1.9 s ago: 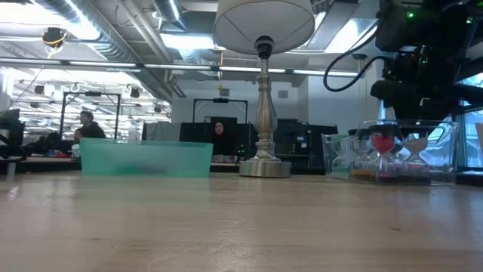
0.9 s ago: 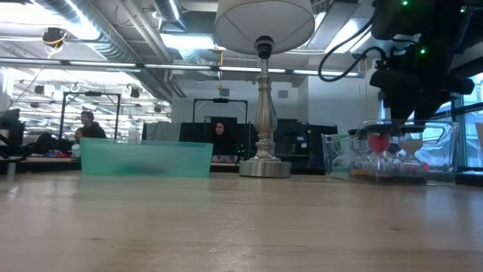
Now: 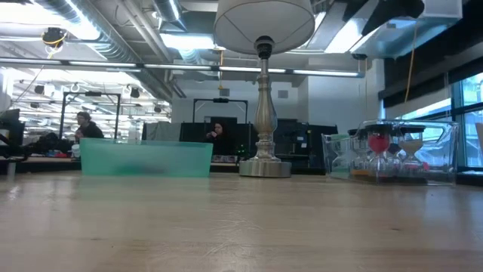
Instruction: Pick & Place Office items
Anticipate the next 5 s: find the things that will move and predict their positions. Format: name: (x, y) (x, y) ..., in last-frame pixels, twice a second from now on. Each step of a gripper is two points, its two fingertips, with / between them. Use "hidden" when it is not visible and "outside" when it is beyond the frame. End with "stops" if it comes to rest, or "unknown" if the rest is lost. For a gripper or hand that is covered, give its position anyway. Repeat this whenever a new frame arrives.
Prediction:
robot's left gripper: outside outside outside outside outside outside outside outside (176, 17)/outside outside outside
robot's right gripper: (344, 20)/(362, 34) (334, 38)/(352, 47) (330, 48)/(348, 56) (330, 48)/(348, 55) (330, 49)/(348, 55) (330, 51)/(347, 57) (330, 52)/(347, 57) (321, 40)/(336, 53) outside outside outside

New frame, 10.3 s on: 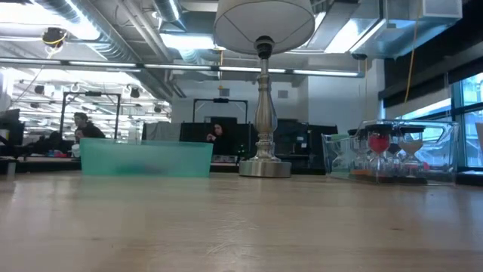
robot's left gripper: outside outside outside outside outside outside outside outside (146, 36)/(137, 12) (139, 60)/(135, 41) (139, 68)/(138, 51)
robot's right gripper: outside outside outside (366, 24)/(375, 42) (365, 77)/(381, 90) (371, 94)/(389, 107) (364, 87)/(381, 102) (357, 78)/(373, 94) (354, 88)/(370, 102) (358, 104)/(374, 112) (356, 117)/(372, 129)

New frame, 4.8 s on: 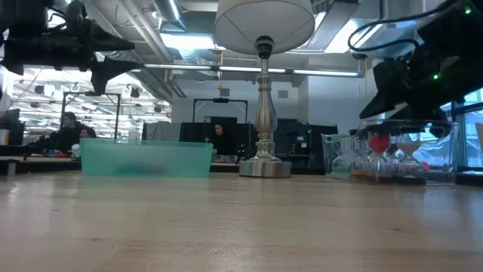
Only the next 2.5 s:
robot's left gripper: (139, 65)/(136, 47) (138, 85)/(139, 71) (138, 77)/(138, 64) stops
robot's right gripper: (359, 119)/(377, 131) (356, 119)/(371, 130) (342, 87)/(349, 99) (351, 69)/(354, 83) stops

